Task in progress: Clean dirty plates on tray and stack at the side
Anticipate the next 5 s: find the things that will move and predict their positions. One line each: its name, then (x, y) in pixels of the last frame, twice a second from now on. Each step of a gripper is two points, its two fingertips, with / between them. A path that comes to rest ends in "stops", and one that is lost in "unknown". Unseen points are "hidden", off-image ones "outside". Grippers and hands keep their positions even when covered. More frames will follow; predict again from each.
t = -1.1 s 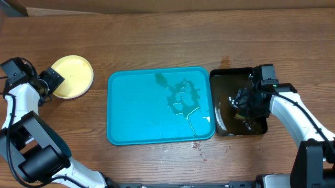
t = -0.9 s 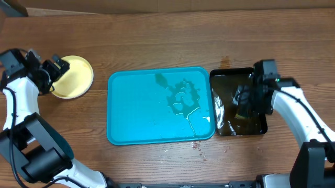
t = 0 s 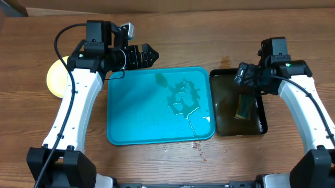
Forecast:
robot's left gripper: (135, 58)/(157, 54) (136, 58)/(157, 55) (136, 58)/(157, 55) (136, 59)/(157, 55) (136, 58)/(157, 55) (136, 58)/(157, 55) (136, 58)/(157, 55) (136, 58)/(157, 55) (132, 53)/(155, 51) (81, 78)/(117, 81) (82, 104)/(115, 106)
robot's right gripper: (238, 80)/(263, 86) (247, 71)/(275, 78) (287, 120)/(323, 116) (292, 110)/(334, 106) (248, 104)/(280, 97) (237, 110)/(265, 105) stops

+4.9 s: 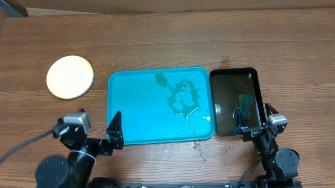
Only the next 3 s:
robot's left gripper: (85, 109)/(118, 111) (72, 102)/(108, 106) (88, 102)/(118, 103) (96, 110)/(123, 110) stops

